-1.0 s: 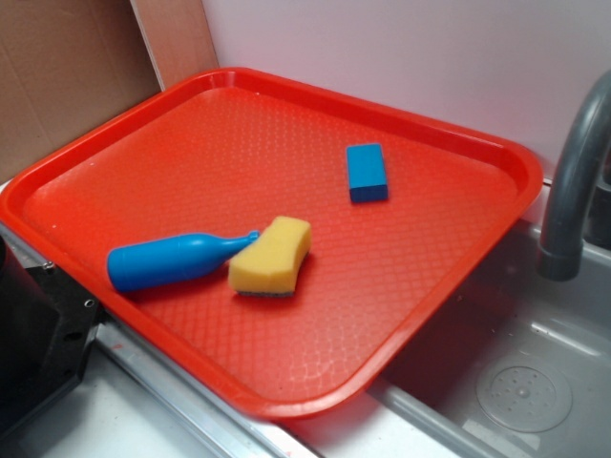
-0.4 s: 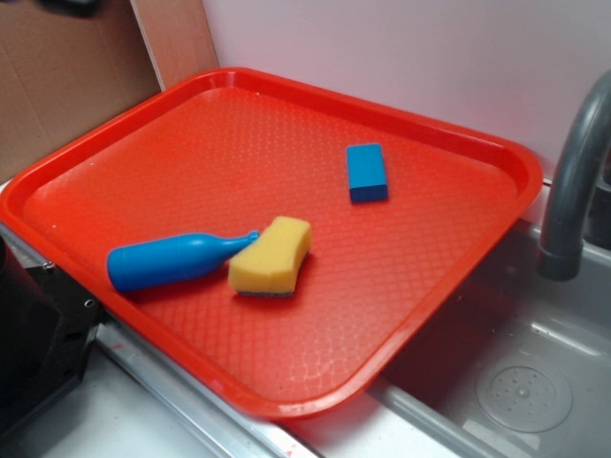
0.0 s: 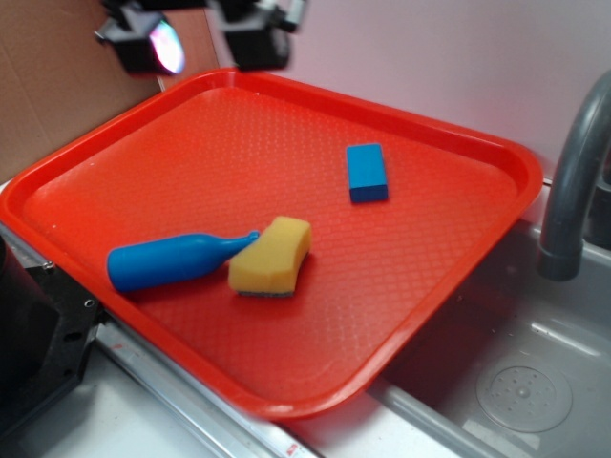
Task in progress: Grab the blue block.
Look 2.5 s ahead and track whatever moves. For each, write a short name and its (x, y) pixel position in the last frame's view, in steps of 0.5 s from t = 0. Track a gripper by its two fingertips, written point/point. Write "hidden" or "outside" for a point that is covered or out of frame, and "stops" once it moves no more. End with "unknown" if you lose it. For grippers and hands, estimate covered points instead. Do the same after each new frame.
blue block: (367, 173) (367, 173) (368, 172) (322, 152) (199, 90) (57, 29)
robot's right gripper: (180, 75)/(265, 69) (272, 136)/(353, 128) (311, 169)/(382, 171) (315, 170)/(354, 173) (185, 69)/(220, 75) (57, 21)/(89, 24)

